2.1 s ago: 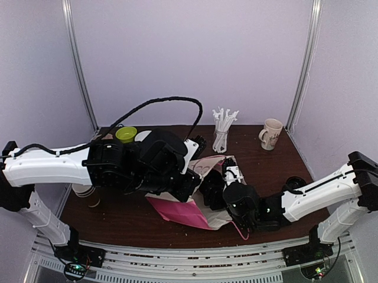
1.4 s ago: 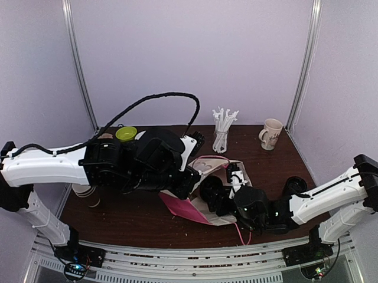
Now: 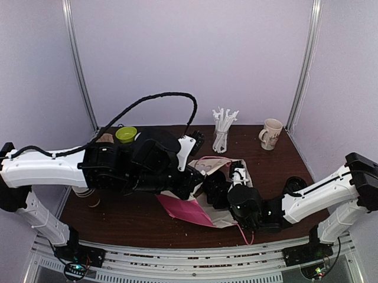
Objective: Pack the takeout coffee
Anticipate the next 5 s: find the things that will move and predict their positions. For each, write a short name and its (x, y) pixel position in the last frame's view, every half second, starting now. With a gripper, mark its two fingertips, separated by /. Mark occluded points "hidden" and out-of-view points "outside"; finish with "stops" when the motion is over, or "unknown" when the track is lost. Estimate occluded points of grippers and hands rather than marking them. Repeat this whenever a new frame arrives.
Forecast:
pink and white paper bag: (204, 192) (202, 192) (202, 192) (205, 192) (206, 190) (204, 191) (210, 192) (212, 191) (222, 194) (225, 194) (230, 195)
brown coffee cup with black lid: (211, 183) (209, 184) (208, 185) (210, 185) (208, 188) (204, 187) (207, 191) (216, 186) (233, 186) (238, 189) (243, 186)
brown cardboard cup carrier: hidden hidden hidden hidden hidden (197, 197) (199, 194) (202, 190) hidden hidden hidden
robot's left gripper: (202, 178)/(202, 178) (197, 181)/(197, 181) (195, 184)/(195, 184) (203, 184)/(203, 184) (202, 182)/(202, 182) (187, 183)/(188, 183) (203, 184)/(204, 184) (200, 178)/(200, 178) (213, 185)/(213, 185) (218, 188)/(218, 188) (230, 181)/(230, 181)
robot's right gripper: (208, 183)/(224, 184) (206, 186)/(223, 187) (205, 187)/(221, 187) (204, 184)/(222, 182) (199, 185)/(216, 181) (200, 188)/(217, 185) (206, 196)/(221, 192) (213, 189)/(229, 186) (233, 186)/(247, 185) (239, 191)/(253, 189) (243, 188)/(257, 186)

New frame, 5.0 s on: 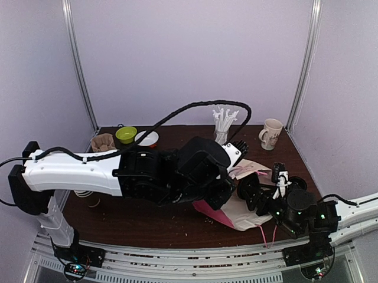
pink and white paper bag: (230, 195) (225, 188) (220, 184) (214, 180) (208, 176) (206, 174) (204, 173) (201, 171) (198, 169) (196, 167) (194, 166)
brown coffee cup with black lid: (243, 186) (239, 182) (233, 175) (224, 172) (213, 173) (209, 176) (206, 176) (203, 174) (200, 172) hidden hidden
brown cardboard cup carrier: hidden (223, 188) (219, 185) (217, 183) hidden hidden hidden hidden hidden hidden hidden
robot's left gripper: (230, 181)/(230, 181) (219, 170)/(219, 170) (215, 165)/(216, 165) (203, 159)/(203, 159) (195, 156)/(195, 156) (191, 155)/(192, 155) (189, 155)/(189, 155) (188, 154)/(188, 154) (184, 156)/(189, 154) (159, 147)/(174, 143) (141, 154)/(158, 151)
robot's right gripper: (243, 188)/(257, 186) (240, 187)/(256, 183) (229, 182)/(247, 177) (223, 172)/(240, 168) (207, 174)/(224, 169) (206, 177)/(222, 172) (202, 177)/(218, 171) (199, 176)/(214, 169) (195, 175)/(210, 169) (193, 172)/(208, 166) (192, 174)/(207, 166)

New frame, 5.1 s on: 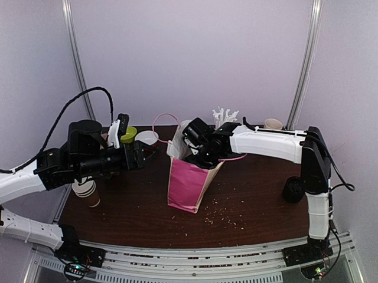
pink and white paper bag: (194, 166) (194, 166) (194, 166) (194, 166) (197, 168) (201, 171) stops
robot's left gripper: (141, 154)/(158, 151) (142, 159)/(158, 157) (142, 159)/(159, 157) (142, 159)/(159, 157) (141, 159)/(159, 157) (143, 161)/(162, 159) (151, 153)/(171, 150) (170, 153)/(184, 151) (177, 154)/(177, 154) stops
robot's right gripper: (192, 175)/(206, 167) (190, 174)/(204, 167) (189, 174)/(203, 166) (187, 173)/(206, 163) (189, 176)/(211, 166) (191, 171)/(213, 162) (194, 178)/(215, 168) (193, 179)/(215, 169) (192, 178)/(214, 169) (191, 167)/(214, 159) (192, 152)/(216, 145)

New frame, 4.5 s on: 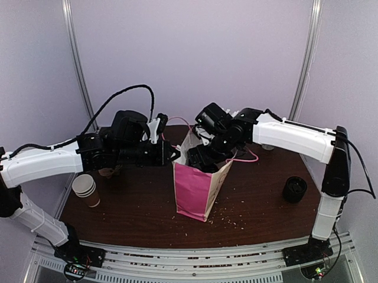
pink and white paper bag: (203, 173) (203, 172) (201, 170) (194, 162) (198, 170) (200, 176) (210, 192) (211, 193) (195, 168) (177, 166) (181, 168)
brown coffee cup with black lid: (206, 175) (206, 174) (203, 172) (194, 163) (212, 174) (208, 176) (214, 182) (216, 186) (201, 170) (170, 166) hidden
brown cardboard cup carrier: hidden hidden hidden (186, 173) (195, 185) (192, 186) (195, 189) (197, 190) (202, 183) hidden hidden
robot's left gripper: (178, 154)/(178, 154) (177, 155)/(178, 155) (176, 154)/(176, 154) (174, 148)/(174, 149) (170, 157)/(170, 157) (174, 164)/(174, 165) (183, 178)/(183, 179) (186, 177)/(186, 177) (170, 147)/(170, 147) (154, 150)/(154, 150) (161, 144)/(161, 144)
robot's right gripper: (191, 166)/(214, 158) (193, 150)/(217, 144) (205, 120)/(230, 118) (228, 122)/(252, 120) (230, 139)/(249, 133) (224, 160)/(240, 151) (230, 184)/(244, 174) (229, 180)/(245, 171) (214, 140)/(236, 135) (238, 96)/(258, 103) (233, 111)/(253, 117)

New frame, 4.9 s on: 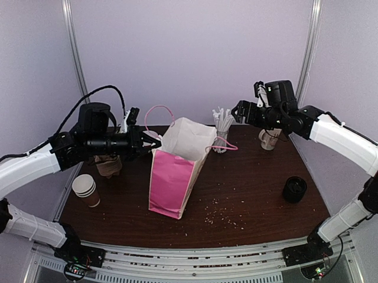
pink and white paper bag: (180, 167) (185, 174) (185, 176) (182, 174) stops
white paper-wrapped straw: (225, 130) (225, 130) (225, 130) (225, 130) (224, 131) (224, 131) (224, 127) (228, 119) (232, 126) stops
robot's left gripper: (160, 144)/(160, 144) (162, 161)/(162, 161) (155, 164)/(159, 162) (151, 161)/(155, 159) (152, 161)/(156, 159) stops
robot's right gripper: (233, 112)/(253, 117) (232, 118)/(251, 122) (229, 122)/(243, 124) (227, 114)/(236, 116) (226, 118)/(233, 119) (229, 119)/(229, 119) (230, 116)/(230, 116) (236, 100)/(236, 100) (239, 95)/(244, 96) (243, 110)/(261, 118) (239, 116)/(248, 121)

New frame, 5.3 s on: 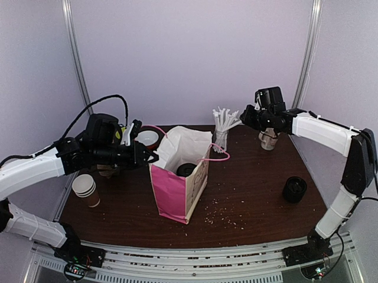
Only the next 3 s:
white paper-wrapped straw: (232, 126) (233, 120) (239, 107) (230, 108) hidden hidden hidden
robot's left gripper: (154, 159)/(157, 158) (153, 159)/(157, 158) (153, 159)/(157, 158) (153, 159)/(158, 158) (146, 160)/(160, 155) (133, 152)/(147, 146) (107, 138)/(127, 133)
robot's right gripper: (242, 117)/(246, 119) (246, 114)/(246, 114) (251, 98)/(251, 98) (253, 83)/(253, 83) (217, 111)/(217, 111) (185, 138)/(195, 136) (248, 100)/(269, 106)

